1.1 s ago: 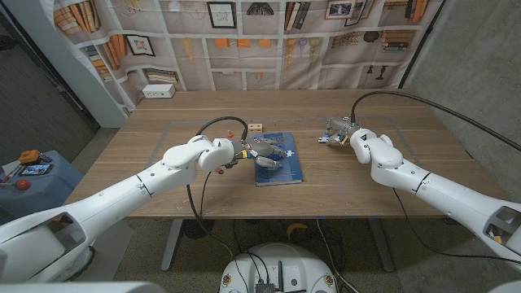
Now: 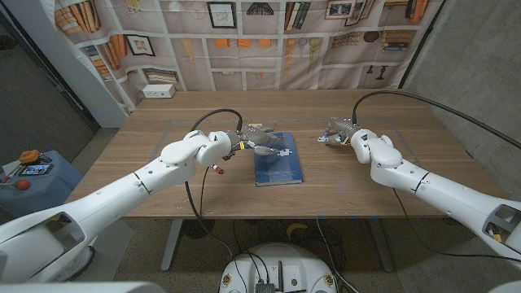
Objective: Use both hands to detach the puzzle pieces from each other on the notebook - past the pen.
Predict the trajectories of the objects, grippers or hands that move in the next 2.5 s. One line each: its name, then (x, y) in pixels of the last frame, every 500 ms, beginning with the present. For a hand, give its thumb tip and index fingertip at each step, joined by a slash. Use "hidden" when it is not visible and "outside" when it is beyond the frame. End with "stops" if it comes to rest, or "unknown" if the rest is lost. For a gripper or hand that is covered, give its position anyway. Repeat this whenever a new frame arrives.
left robot hand: (278, 152)/(283, 142) (275, 146)/(278, 135) (270, 138)/(273, 128) (263, 132)/(264, 121) (256, 126)/(255, 115) (248, 120)/(246, 108)
right robot hand: (326, 143)/(325, 136) (322, 145)/(324, 136) (320, 146)/(324, 134) (319, 138)/(324, 127) (318, 131)/(325, 119) (317, 124)/(325, 112)

